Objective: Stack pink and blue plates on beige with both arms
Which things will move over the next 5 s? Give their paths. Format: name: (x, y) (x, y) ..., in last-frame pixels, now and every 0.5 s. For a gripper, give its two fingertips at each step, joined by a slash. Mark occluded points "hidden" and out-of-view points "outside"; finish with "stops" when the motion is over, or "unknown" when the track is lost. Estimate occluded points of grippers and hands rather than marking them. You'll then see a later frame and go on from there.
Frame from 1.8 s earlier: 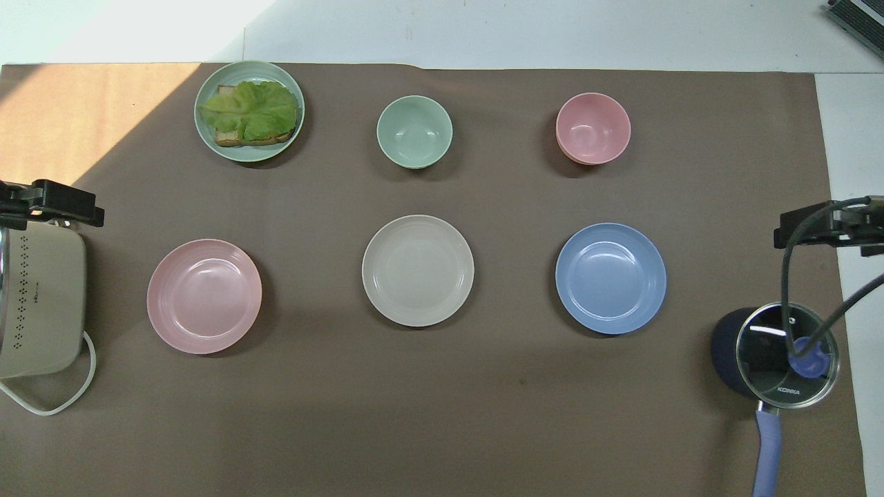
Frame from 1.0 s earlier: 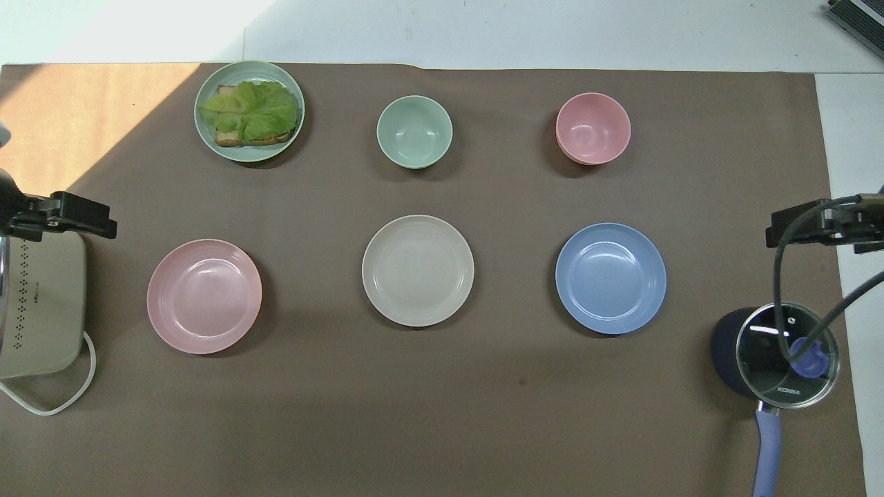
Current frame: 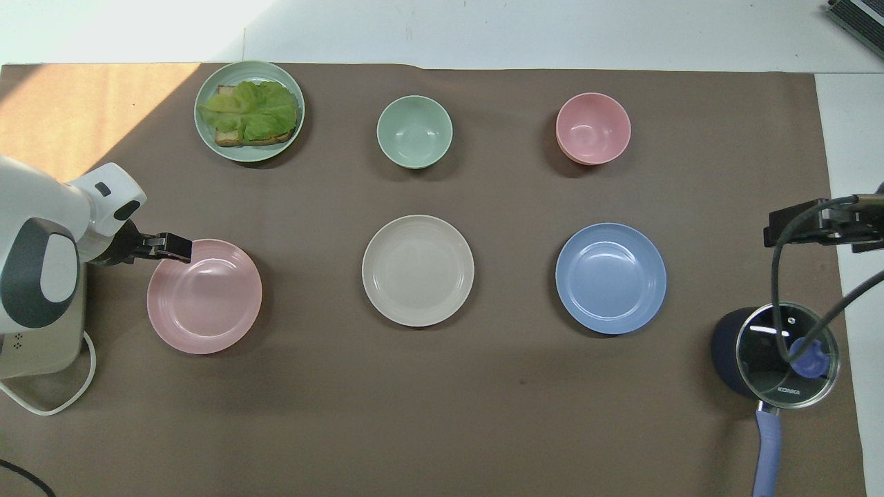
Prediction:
pink plate: (204, 295) (204, 295) (206, 295) (210, 295) (210, 295) (214, 294) (277, 278) (373, 270) (412, 270) stops
robot's left gripper: (183, 256)/(131, 257) (190, 278)/(141, 282) (184, 285)/(150, 288) (174, 287)/(141, 290) (172, 294)/(153, 295) (151, 293)/(148, 293) (183, 276)/(180, 277) (330, 274)/(327, 275) (366, 275)/(351, 278) (314, 237)/(261, 247) (143, 213)/(71, 211)
robot's right gripper: (851, 242)/(768, 237) (851, 242)/(769, 237) (851, 242)/(769, 237) (853, 243)/(771, 237) (854, 244)/(772, 238) (854, 244)/(773, 238) (851, 241)/(770, 236) (848, 239)/(766, 234) (836, 234)/(755, 231) (839, 241)/(759, 236) (788, 246)/(719, 241)

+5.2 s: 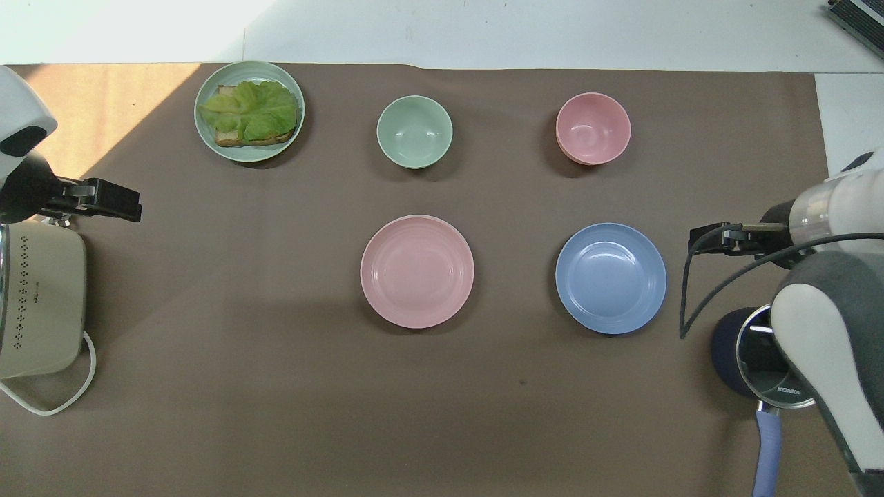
blue plate: (610, 277) (610, 277) (610, 277) (608, 276) (596, 267) (557, 254) (425, 270) stops
robot's left gripper: (130, 211)/(56, 209) (106, 205)/(31, 205) stops
robot's right gripper: (742, 253)/(683, 249) (707, 268)/(662, 265) (678, 274)/(645, 268) (657, 279)/(648, 277) (648, 269)/(646, 269) (552, 252)/(551, 252) (480, 276)/(478, 276) (478, 276)/(464, 274) (545, 253)/(494, 246) (707, 237)/(644, 227) (830, 238)/(751, 229)

